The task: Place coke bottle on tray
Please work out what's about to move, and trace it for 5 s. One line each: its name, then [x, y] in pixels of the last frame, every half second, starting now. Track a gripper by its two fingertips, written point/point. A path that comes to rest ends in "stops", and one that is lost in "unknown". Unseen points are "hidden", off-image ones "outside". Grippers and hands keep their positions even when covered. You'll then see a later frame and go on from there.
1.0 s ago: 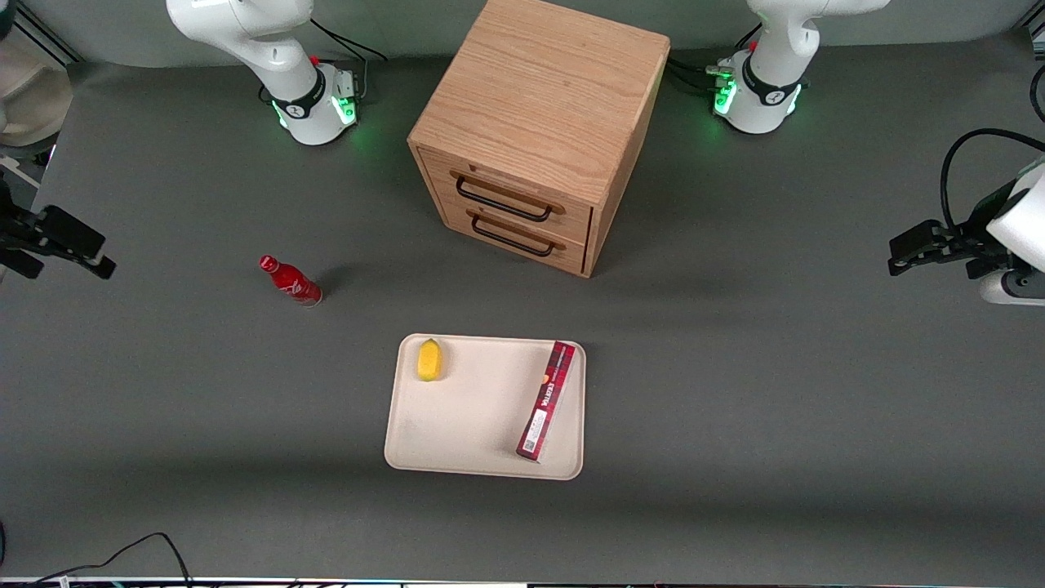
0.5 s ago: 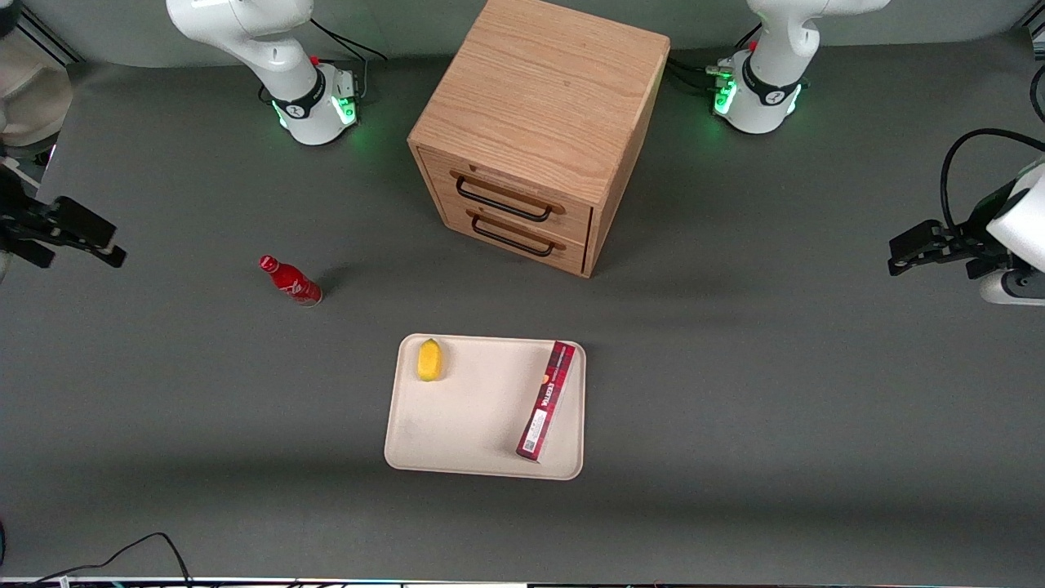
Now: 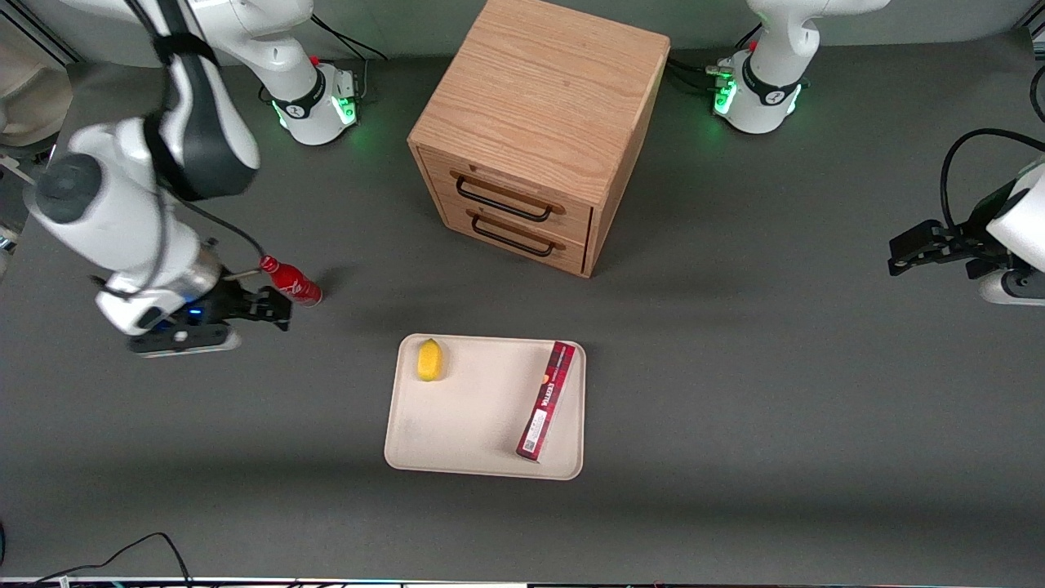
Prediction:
red coke bottle: [292, 281] [292, 281] [292, 281] [297, 281] [293, 293] [332, 340] [373, 388] [409, 428] [416, 425] stops
gripper: [229, 331]/[284, 326] [235, 296]/[285, 292] [251, 271]/[285, 269] [272, 274]/[287, 273] [265, 286]/[281, 284] [316, 346]/[334, 345] [362, 409]/[379, 409] [388, 423]/[405, 422] [390, 424]/[413, 424] [327, 437]/[381, 438] [120, 355]/[188, 353]

